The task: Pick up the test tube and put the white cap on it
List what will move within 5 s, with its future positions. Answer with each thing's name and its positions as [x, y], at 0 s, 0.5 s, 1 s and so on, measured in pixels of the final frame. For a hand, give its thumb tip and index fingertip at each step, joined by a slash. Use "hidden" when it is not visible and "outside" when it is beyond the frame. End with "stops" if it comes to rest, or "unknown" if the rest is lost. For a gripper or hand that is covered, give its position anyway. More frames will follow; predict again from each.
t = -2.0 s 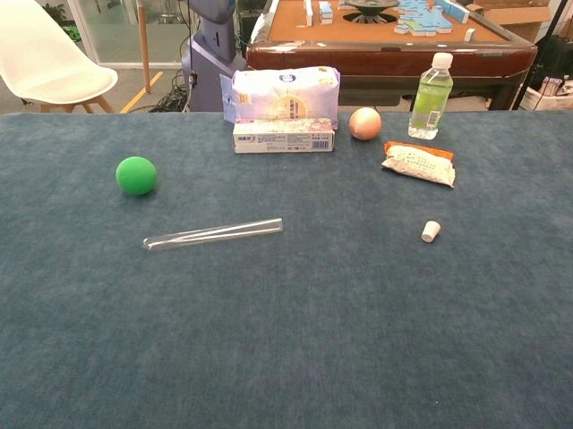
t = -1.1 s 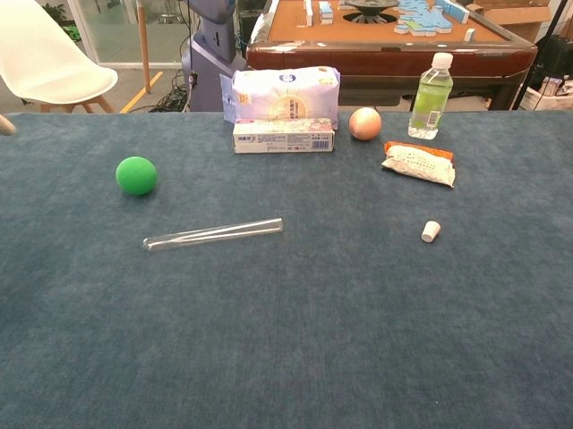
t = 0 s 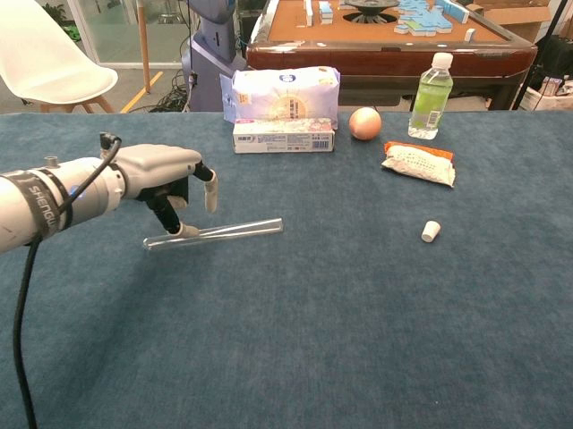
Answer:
clear glass test tube: [213, 234] [213, 234] [213, 231] [215, 235] [216, 226] [203, 207] [185, 201] [173, 204] [172, 208] [175, 211] [177, 212]
small white cap: [431, 231] [431, 231] [431, 231] [431, 231] [431, 231] [431, 231] [431, 231] [431, 231] [430, 232] [425, 234] [418, 236]
left robot hand: [198, 232]/[211, 211] [234, 230]/[231, 213] [227, 240]/[230, 223] [231, 243]/[232, 227] [230, 233]/[231, 218] [213, 217]/[216, 198] [193, 212]/[197, 192] [180, 215]/[184, 196] [179, 219]/[184, 200] [182, 221]/[187, 202] [183, 223]/[188, 203]
right robot hand: outside outside outside outside outside outside [546, 174]/[513, 173] [488, 208]/[453, 208] [470, 223]/[437, 224] [464, 229]/[431, 228] [464, 223]/[427, 223]

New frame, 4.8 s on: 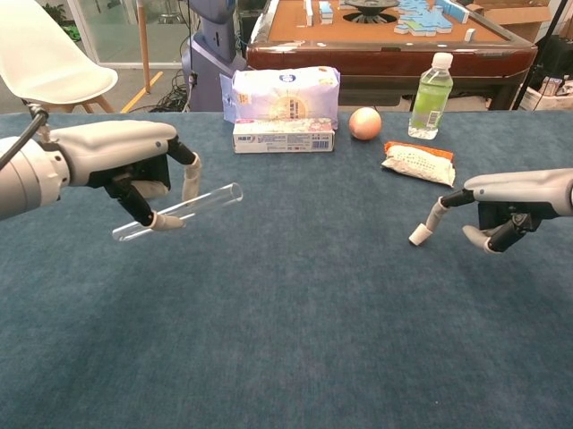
clear glass test tube: [177, 213] [176, 211] [174, 212] [172, 214] [172, 216] [173, 217] [172, 218] [176, 208] [204, 190] [241, 178] [251, 178]
small white cap: [420, 235] [415, 237] [415, 237] [415, 237] [415, 237] [415, 237] [415, 237] [407, 212] [380, 95] [337, 75] [314, 87]
left robot hand: [184, 223]/[189, 204] [182, 223]/[187, 203] [179, 224]/[184, 204] [177, 225]/[182, 205] [177, 227]/[182, 207] [178, 228]/[182, 208] [177, 229]/[182, 208] [182, 219]/[185, 200] [209, 198]/[213, 181] [248, 185]/[249, 169] [258, 184]/[258, 168]
right robot hand: [464, 228]/[428, 230] [465, 215]/[426, 212] [439, 227]/[418, 217] [416, 237]/[410, 223] [413, 240]/[411, 228] [415, 240]/[413, 229] [415, 240]/[414, 229] [407, 214]/[408, 202] [385, 97]/[382, 83] [342, 75]/[339, 63] [320, 86]/[317, 73]

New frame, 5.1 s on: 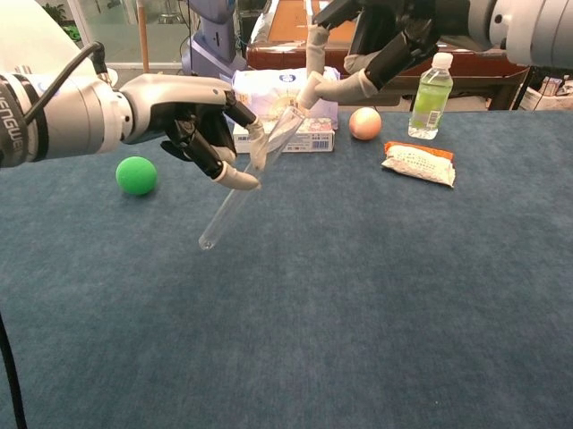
clear glass test tube: [252, 178] [253, 180] [257, 183] [252, 187] [252, 188] [220, 192] [224, 214] [228, 227] [229, 235] stops
small white cap: [311, 90] [304, 101] [299, 108] [301, 115] [295, 117] [285, 159] [291, 203] [296, 230] [296, 241] stops
left robot hand: [259, 184]/[259, 168] [261, 186]/[261, 170] [265, 188]/[264, 172] [262, 189]/[261, 173] [260, 191]/[260, 175] [229, 201]/[232, 185] [234, 223]/[237, 207] [239, 238]/[242, 222] [237, 239]/[247, 218] [191, 195]/[206, 169] [72, 170]/[91, 135]
right robot hand: [316, 89]/[314, 77] [308, 102]/[307, 89] [303, 109]/[302, 97] [304, 116]/[303, 103] [305, 111]/[282, 97] [363, 61]/[331, 45] [410, 56]/[376, 39] [437, 57]/[403, 40] [449, 57]/[415, 42] [500, 77]/[469, 65] outside

